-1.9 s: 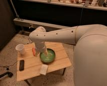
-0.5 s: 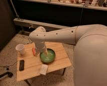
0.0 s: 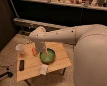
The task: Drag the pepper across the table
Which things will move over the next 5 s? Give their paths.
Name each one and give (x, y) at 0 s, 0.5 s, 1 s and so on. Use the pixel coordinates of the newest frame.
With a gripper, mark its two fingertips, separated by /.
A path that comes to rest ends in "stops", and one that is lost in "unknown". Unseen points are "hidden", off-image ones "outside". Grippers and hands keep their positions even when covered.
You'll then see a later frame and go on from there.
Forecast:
robot's right gripper: (37, 57)/(48, 56) (37, 57)/(48, 56) (37, 57)/(48, 56) (36, 57)/(47, 55) (30, 56)/(40, 53) (25, 54)/(35, 50) (22, 51)/(31, 47) (23, 50)/(32, 46) (28, 50)/(36, 47) (30, 52)/(38, 50) (29, 53)/(36, 50)

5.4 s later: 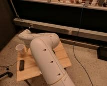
robot's right gripper: (27, 52)/(35, 49) (29, 52)/(36, 49) (30, 53)/(37, 50) (30, 53)/(37, 50) (30, 53)/(38, 51) (30, 54)/(38, 51) (31, 53)/(38, 51) (31, 53)/(37, 51) (31, 54)/(37, 51) (31, 54)/(37, 52) (32, 54)/(36, 52)

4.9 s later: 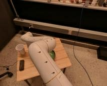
red pepper: hidden hidden hidden hidden hidden (35, 61) (35, 62) (35, 63) (34, 65) (34, 66) (35, 66)
robot's right gripper: (32, 54)/(36, 52) (32, 54)/(37, 53) (32, 55)/(36, 53) (33, 58)/(37, 56) (31, 60)/(35, 58) (34, 62)/(37, 59) (33, 65)/(37, 62) (33, 66)/(37, 62) (32, 68)/(35, 64) (33, 68)/(34, 66) (34, 68)/(35, 66)

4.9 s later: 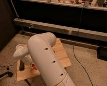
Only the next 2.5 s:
red pepper: (34, 66) (35, 67) (35, 69) (36, 71) (37, 71) (38, 72)
robot's right gripper: (33, 68)/(35, 66) (34, 69)/(35, 66) (34, 71)/(35, 69) (35, 73)/(36, 70) (36, 73)/(37, 71) (37, 74)/(38, 72)

